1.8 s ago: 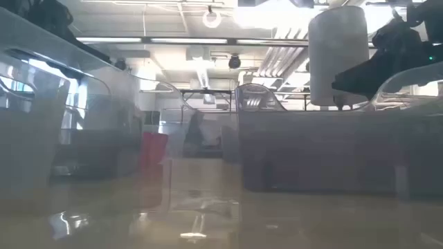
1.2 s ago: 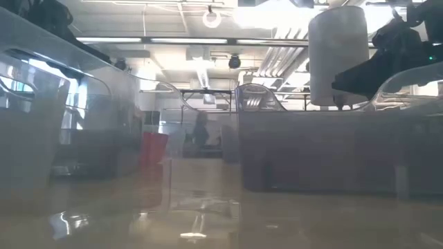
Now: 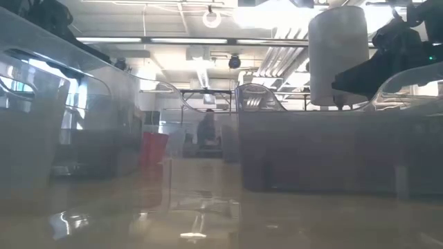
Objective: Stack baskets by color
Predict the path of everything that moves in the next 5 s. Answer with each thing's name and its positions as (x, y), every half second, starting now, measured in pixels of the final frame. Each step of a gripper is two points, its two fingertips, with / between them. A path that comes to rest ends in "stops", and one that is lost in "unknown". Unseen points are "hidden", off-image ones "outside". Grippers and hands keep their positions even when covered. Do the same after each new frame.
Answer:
robot's right gripper: (334, 80)/(331, 86) (334, 80)/(331, 86) (334, 80)/(331, 86) (334, 80)/(331, 86) (334, 80)/(331, 86) (334, 80)/(331, 86) (334, 78)/(332, 88) (331, 60)/(329, 73) (334, 29)/(330, 44) (318, 17)/(315, 31) (300, 30)/(296, 45)

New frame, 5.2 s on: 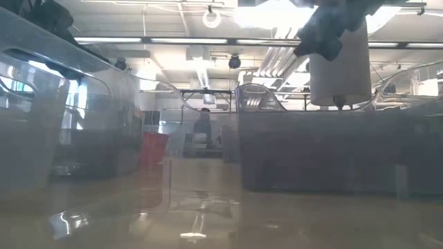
dark gray plastic basket: (352, 149) (352, 149) (350, 149) (345, 148) (341, 148) (324, 109) (282, 68) (265, 70) (264, 83) (265, 96) (266, 112)
robot's right gripper: (299, 40)/(295, 54) (306, 85)/(304, 93) (315, 103)/(314, 111) (319, 116)/(319, 123) (327, 138)/(326, 139) (310, 113)/(310, 113) (276, 62)/(276, 62) (260, 60)/(260, 60) (265, 75)/(265, 75) (265, 91)/(265, 91) (264, 104)/(264, 104)

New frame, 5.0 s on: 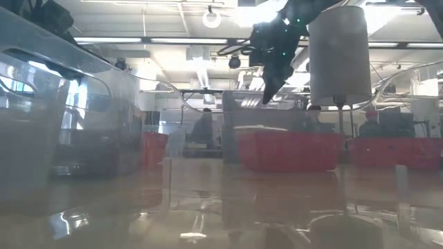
dark gray plastic basket: (266, 112) (267, 125) (267, 125) (267, 126) (267, 129) (267, 136) stops
robot's left gripper: (111, 68)/(110, 65) (111, 68)/(110, 65) (111, 68)/(110, 65) (111, 68)/(110, 65) (111, 68)/(110, 65) (111, 68)/(110, 65) (111, 67)/(110, 65) (112, 62)/(110, 59) (116, 40)/(114, 36) (119, 37)/(117, 32) (78, 41)/(71, 31)
robot's right gripper: (264, 104)/(264, 104) (264, 113)/(264, 113) (265, 114)/(264, 114) (267, 114)/(267, 114) (272, 115)/(272, 115) (273, 123)/(273, 124) (275, 118)/(276, 118) (267, 97)/(268, 98) (262, 89)/(262, 91) (259, 84)/(259, 86) (259, 83)/(259, 86)

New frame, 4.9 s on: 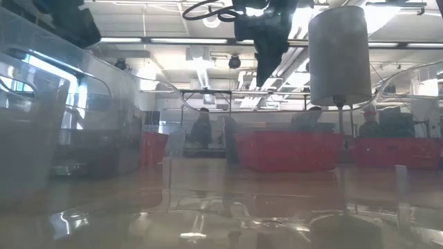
white translucent basket: (25, 127) (25, 127) (25, 127) (25, 127) (25, 127) (26, 126) (31, 86) (52, 45) (91, 42) (127, 59) (144, 75)
robot's left gripper: (89, 41)/(84, 33) (10, 34)/outside outside outside outside outside outside outside (90, 54)/(90, 54) (127, 57)/(127, 57) (141, 60)/(141, 60)
robot's right gripper: (259, 83)/(259, 86) (258, 83)/(259, 86) (250, 81)/(250, 83) (248, 80)/(249, 83) (248, 80)/(249, 83) (248, 80)/(249, 83) (247, 80)/(248, 83) (243, 78)/(244, 81) (241, 78)/(243, 81) (246, 80)/(248, 83) (249, 82)/(251, 84)

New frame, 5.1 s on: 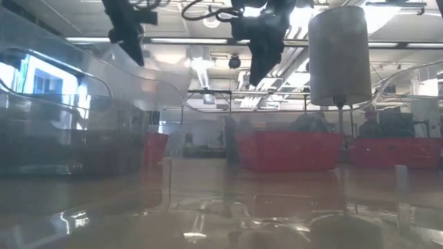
white translucent basket: (147, 78) (154, 95) (156, 105) (157, 116) (159, 126) (160, 134) stops
red plastic basket: (290, 151) (290, 151) (290, 151) (290, 151) (290, 151) (290, 151) (290, 151) (290, 151) (290, 151) (293, 147) (310, 127)
robot's left gripper: (143, 66)/(143, 66) (144, 85)/(144, 85) (144, 102)/(144, 102) (146, 105)/(146, 105) (145, 114)/(145, 114) (143, 120)/(143, 120) (145, 117)/(145, 117) (155, 94)/(156, 93) (155, 82)/(155, 79) (155, 78)/(153, 75) (155, 78)/(153, 75)
robot's right gripper: (253, 84)/(255, 86) (263, 83)/(263, 84) (263, 80)/(263, 82) (263, 80)/(263, 82) (263, 80)/(263, 82) (263, 80)/(263, 82) (274, 81)/(274, 83) (309, 91)/(305, 93) (317, 115)/(309, 117) (324, 146)/(317, 145) (322, 145)/(321, 145)

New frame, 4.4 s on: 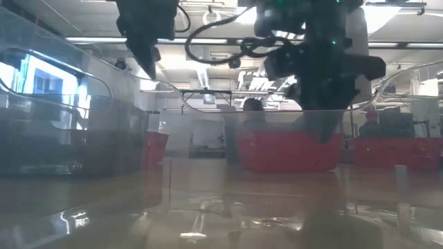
red plastic basket: (290, 151) (307, 131) (324, 111) (344, 92) (377, 106) (393, 117) (399, 127) (399, 134) (404, 145) (404, 149) (404, 149)
robot's right gripper: (322, 142)/(314, 141) (321, 146)/(320, 146) (335, 112)/(335, 112) (361, 85)/(361, 85) (400, 102)/(400, 102) (416, 112)/(416, 112) (415, 116)/(415, 116) (412, 122)/(412, 122) (416, 125)/(413, 121) (383, 99)/(383, 98) (332, 36)/(329, 46)

